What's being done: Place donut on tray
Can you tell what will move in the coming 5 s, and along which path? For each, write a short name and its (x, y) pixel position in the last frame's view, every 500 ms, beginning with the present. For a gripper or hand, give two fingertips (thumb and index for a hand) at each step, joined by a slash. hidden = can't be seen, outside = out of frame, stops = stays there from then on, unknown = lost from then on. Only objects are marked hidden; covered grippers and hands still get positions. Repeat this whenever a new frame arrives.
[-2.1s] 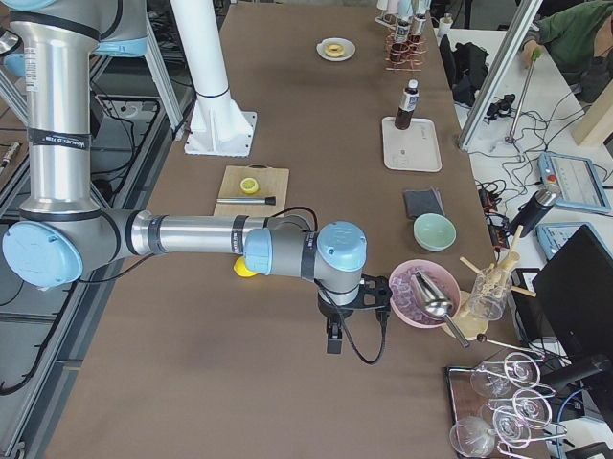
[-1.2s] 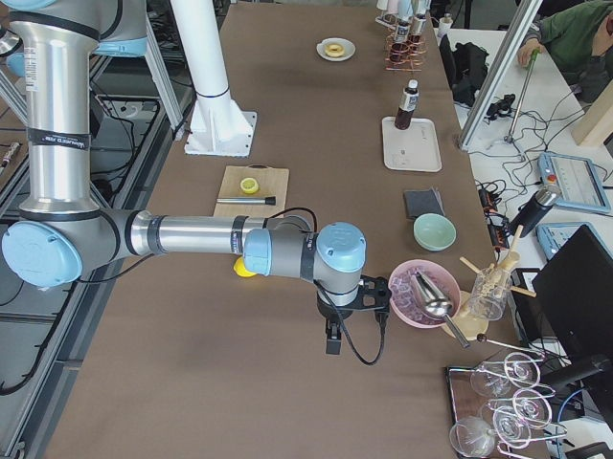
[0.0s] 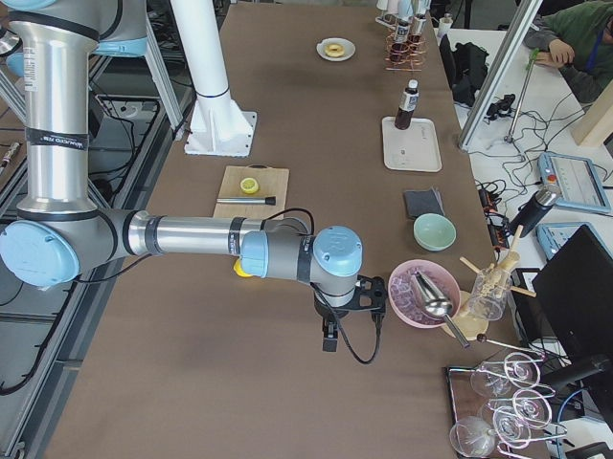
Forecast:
white plate: (336, 49) (336, 49) (336, 49) (336, 49) (336, 49) (335, 49) (336, 49) (337, 49) (337, 55) (332, 76) (327, 95)
glazed donut: (334, 50) (334, 50) (334, 50) (334, 50) (334, 50) (334, 50) (335, 50) (336, 50) (336, 56) (331, 77) (327, 96)
human hand on the left: (569, 55)/(570, 63) (568, 56)/(568, 65) (568, 56)/(568, 65) (568, 56)/(567, 65) (568, 56)/(567, 65) (565, 55)/(565, 63) (556, 49)/(557, 55) (548, 42)/(550, 47) (540, 40)/(542, 44) (535, 49)/(533, 56) (532, 57)/(526, 66)
human hand on the right: (542, 54)/(533, 59) (542, 54)/(533, 59) (542, 55)/(533, 60) (542, 55)/(533, 60) (542, 55)/(533, 60) (546, 54)/(536, 59) (562, 45)/(553, 51) (579, 37)/(571, 43) (594, 30)/(587, 35) (600, 29)/(600, 28) (606, 28)/(611, 22)
robot's left gripper: outside outside (351, 16)/(349, 22) (345, 32)/(341, 37) (340, 40)/(338, 42) (339, 41)/(339, 42) (341, 38)/(340, 38) (343, 33)/(343, 33) (335, 47)/(335, 47) (331, 64)/(331, 64) (325, 81)/(325, 81)
robot's right gripper: (331, 308)/(329, 343) (332, 307)/(330, 343) (332, 305)/(331, 341) (333, 304)/(331, 340) (334, 303)/(332, 339) (334, 303)/(333, 338) (335, 302)/(334, 338) (340, 288)/(340, 324) (352, 257)/(358, 290) (353, 225)/(359, 254) (348, 173)/(348, 200)

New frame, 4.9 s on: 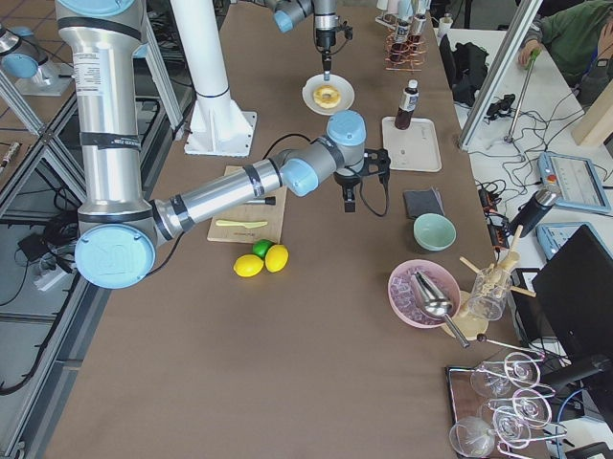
white plate: (328, 94) (323, 103) (321, 109) (321, 110) (321, 111) (321, 111) (320, 110) (328, 112) (351, 120) (374, 127) (403, 129)
glazed donut: (327, 96) hidden hidden hidden hidden (320, 114) (319, 113) (326, 115) (349, 122) (371, 129) (399, 131)
human hand on the left: (532, 57)/(526, 66) (532, 57)/(526, 66) (532, 57)/(526, 66) (532, 57)/(526, 66) (532, 57)/(526, 66) (532, 57)/(526, 66) (533, 57)/(527, 66) (538, 58)/(533, 66) (553, 58)/(549, 67) (567, 58)/(565, 68) (570, 57)/(568, 67)
human hand on the right: (606, 28)/(611, 22) (606, 28)/(611, 22) (606, 28)/(611, 22) (606, 28)/(611, 22) (606, 28)/(611, 22) (592, 33)/(594, 29) (563, 43)/(558, 44) (543, 50)/(534, 54) stops
robot's left gripper: (326, 79)/(326, 79) (319, 90)/(319, 90) (316, 95)/(316, 95) (316, 95)/(316, 96) (316, 96)/(316, 96) (315, 95)/(316, 96) (315, 94)/(315, 95) (317, 82)/(316, 85) (329, 52)/(326, 54) (333, 29)/(328, 31) (334, 18)/(329, 20)
robot's right gripper: (349, 181)/(350, 207) (341, 134)/(337, 159) (329, 115)/(325, 138) (317, 120)/(314, 138) (313, 127)/(311, 137) (312, 128)/(311, 133) (311, 128)/(311, 129) (311, 130)/(311, 131) (321, 138)/(321, 138) (354, 140)/(354, 141) (387, 136)/(387, 136)

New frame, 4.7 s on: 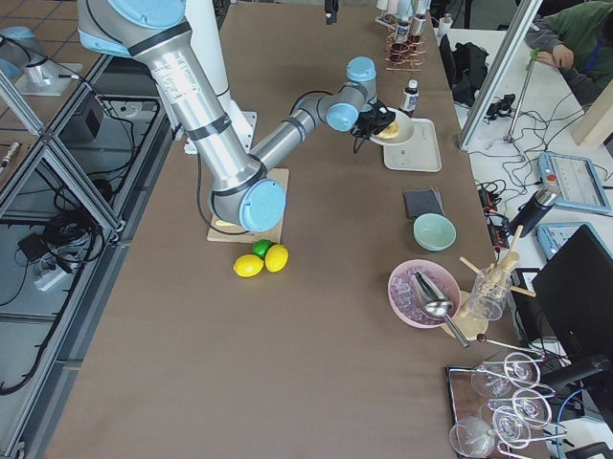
white plate: (390, 126) (410, 130) (419, 135) (413, 140) stops
glazed donut: (386, 128) (406, 132) (415, 137) (410, 141) stops
robot's left gripper: (334, 22)/(329, 24) (334, 18)/(329, 19) (334, 17)/(328, 18) (333, 17)/(328, 19) (333, 18)/(329, 19) (335, 18)/(330, 20) (344, 12)/(337, 16) outside/(346, 2) outside outside outside
robot's right gripper: (367, 138)/(367, 139) (393, 136)/(392, 136) (395, 145)/(395, 145) (390, 148)/(389, 148) (390, 145)/(386, 148) (399, 143)/(384, 157) (397, 177)/(384, 196) (384, 245)/(376, 271) (366, 304)/(366, 337) (356, 316)/(357, 351) (355, 318)/(355, 352)

